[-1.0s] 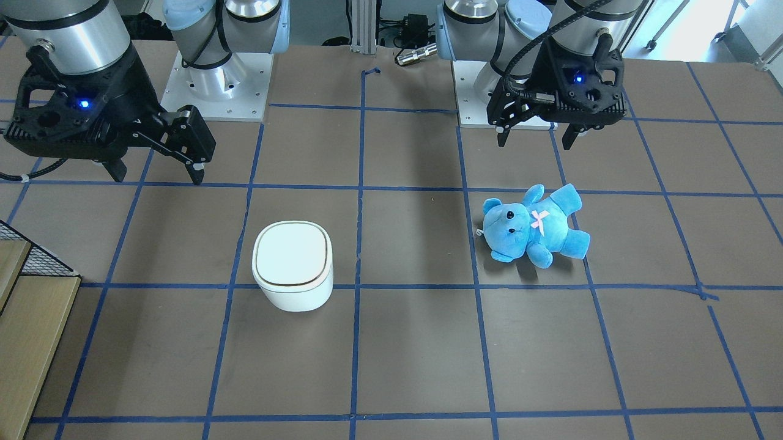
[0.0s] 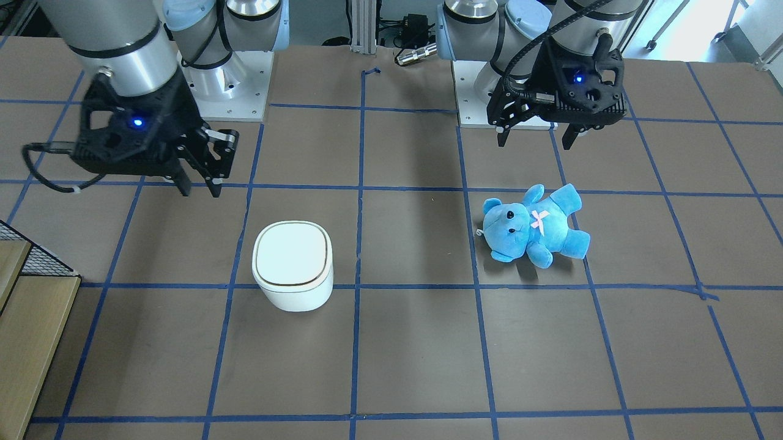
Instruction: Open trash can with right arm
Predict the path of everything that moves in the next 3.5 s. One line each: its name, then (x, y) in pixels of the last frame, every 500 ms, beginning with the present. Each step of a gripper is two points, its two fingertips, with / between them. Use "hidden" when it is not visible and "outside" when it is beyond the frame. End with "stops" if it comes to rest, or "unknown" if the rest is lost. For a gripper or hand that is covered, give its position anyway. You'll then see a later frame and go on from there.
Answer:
white trash can lid: (291, 252) (291, 252) (291, 252) (291, 252) (294, 249) (301, 243) stops
left gripper: (186, 194)/(217, 196) (221, 221)/(240, 222) (256, 248)/(264, 248) (263, 254)/(269, 254) (241, 245)/(262, 245) (188, 221)/(246, 222) (147, 206)/(225, 207) (124, 202)/(203, 200)

